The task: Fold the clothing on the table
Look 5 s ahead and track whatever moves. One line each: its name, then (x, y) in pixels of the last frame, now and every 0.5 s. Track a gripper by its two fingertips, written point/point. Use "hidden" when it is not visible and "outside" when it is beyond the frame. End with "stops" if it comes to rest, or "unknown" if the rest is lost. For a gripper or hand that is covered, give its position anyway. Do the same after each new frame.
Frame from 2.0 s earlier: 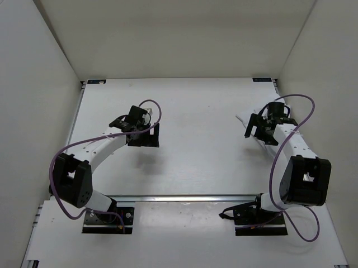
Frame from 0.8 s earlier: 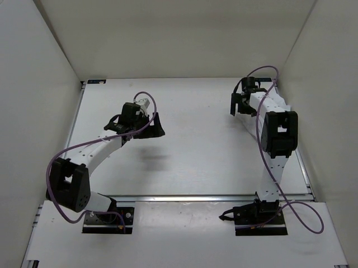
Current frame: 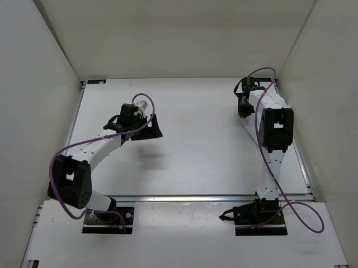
white cloth garment: (271, 127) (225, 129) (207, 104) (222, 110) (240, 107) (252, 104) (252, 104) (252, 104) (232, 127) (191, 147) (189, 148)
robot's left gripper: (146, 136)/(162, 134) (132, 131)/(148, 128) (125, 108)/(143, 104) (141, 120)/(158, 117) (159, 125)/(175, 123) (156, 126)/(171, 124) (151, 126)/(167, 124) (151, 126)/(167, 123) (148, 124)/(163, 121) (143, 131)/(159, 128) (138, 134)/(154, 130)
robot's right gripper: (242, 117)/(243, 117) (187, 117)/(187, 117) (217, 79)/(217, 79) (211, 110)/(211, 110) (245, 97)/(256, 100) (222, 108)/(230, 106) (240, 114)/(251, 112) (241, 118)/(241, 118) (198, 137)/(198, 137) (181, 153)/(192, 149) (166, 157)/(178, 146)

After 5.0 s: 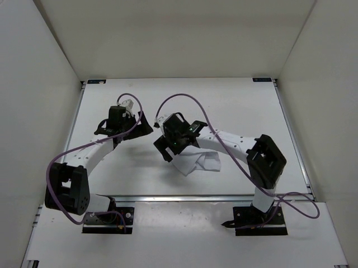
white cloth garment: (189, 148) (189, 148) (197, 145) (195, 146) (189, 148) (189, 147) (190, 146) (185, 142) (184, 118) (186, 111) (178, 144)
robot's left gripper: (137, 134)/(153, 129) (134, 136)/(150, 131) (146, 133)/(161, 129) (168, 112)/(181, 110) (169, 114)/(181, 112) (166, 120)/(179, 119) (171, 118)/(173, 118) (159, 118)/(159, 118) (156, 65)/(157, 65) (156, 131)/(157, 131) (149, 131)/(150, 131)
robot's right gripper: (166, 158)/(178, 147) (173, 143)/(179, 137) (190, 121)/(191, 121) (184, 128)/(185, 128) (193, 119)/(193, 119) (204, 124)/(204, 123) (211, 119)/(211, 119) (210, 119)/(210, 119) (210, 74)/(211, 74) (214, 125)/(215, 125) (205, 125)/(205, 125)

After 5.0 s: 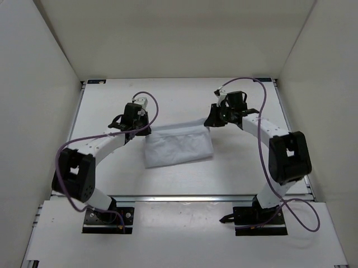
white cloth garment: (178, 144) (177, 146) (174, 149) (174, 149) (174, 149) (175, 148) (184, 142) (197, 132) (188, 133) (183, 136) (178, 135)
robot's left gripper: (149, 130)/(149, 130) (145, 136)/(146, 136) (135, 141)/(146, 137) (140, 139)/(146, 137) (149, 154)/(151, 153) (149, 160)/(149, 160) (163, 147)/(163, 147) (176, 139)/(176, 139) (175, 139)/(175, 139) (173, 139)/(173, 139) (166, 135)/(166, 134)
robot's right gripper: (206, 125)/(206, 125) (198, 128)/(199, 128) (196, 126)/(204, 125) (199, 135)/(209, 133) (201, 143)/(208, 141) (203, 142)/(203, 142) (218, 135)/(218, 135) (217, 122)/(217, 122) (183, 125)/(183, 125) (173, 137)/(178, 136) (191, 117)/(196, 117)

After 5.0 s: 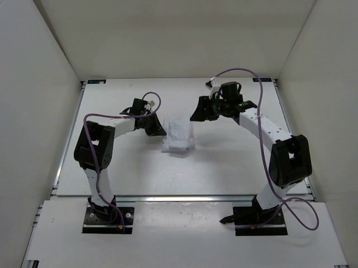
white cloth garment: (178, 135) (178, 135) (178, 135) (181, 134) (178, 130) (174, 128) (172, 126) (172, 126) (174, 127) (175, 129) (176, 132)
robot's left gripper: (165, 135)/(166, 134) (164, 138)/(172, 132) (173, 138)/(178, 134) (177, 131)/(177, 131) (180, 118)/(180, 118) (177, 115)/(177, 114) (176, 112)/(177, 111) (175, 112)/(176, 111) (172, 112)/(173, 111) (169, 130)/(170, 130) (171, 141)/(172, 140)
robot's right gripper: (190, 120)/(196, 120) (186, 135)/(190, 134) (188, 137)/(191, 136) (194, 147)/(203, 144) (191, 145)/(203, 141) (186, 141)/(186, 141) (184, 138)/(184, 138) (184, 131)/(184, 131) (191, 130)/(191, 130) stops

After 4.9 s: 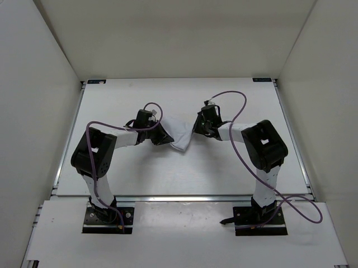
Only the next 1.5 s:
robot's left gripper: (172, 141)/(172, 140) (160, 142)/(171, 133) (159, 115)/(159, 115) (165, 133)/(165, 133)
robot's right gripper: (192, 130)/(192, 130) (191, 135)/(192, 135) (196, 113)/(196, 113) (188, 134)/(188, 134)

